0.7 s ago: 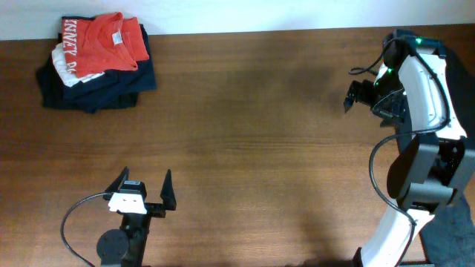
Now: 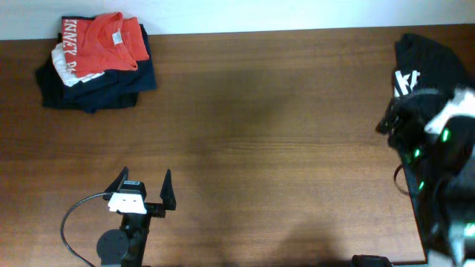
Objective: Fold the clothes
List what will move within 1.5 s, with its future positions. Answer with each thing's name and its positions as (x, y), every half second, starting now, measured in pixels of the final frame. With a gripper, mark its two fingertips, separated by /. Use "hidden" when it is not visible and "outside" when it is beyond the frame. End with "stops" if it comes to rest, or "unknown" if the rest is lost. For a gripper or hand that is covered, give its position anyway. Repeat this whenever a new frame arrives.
robot's right gripper: (392, 99)/(436, 118) (354, 148)/(392, 154) (343, 158)/(379, 162) (340, 159)/(378, 161)

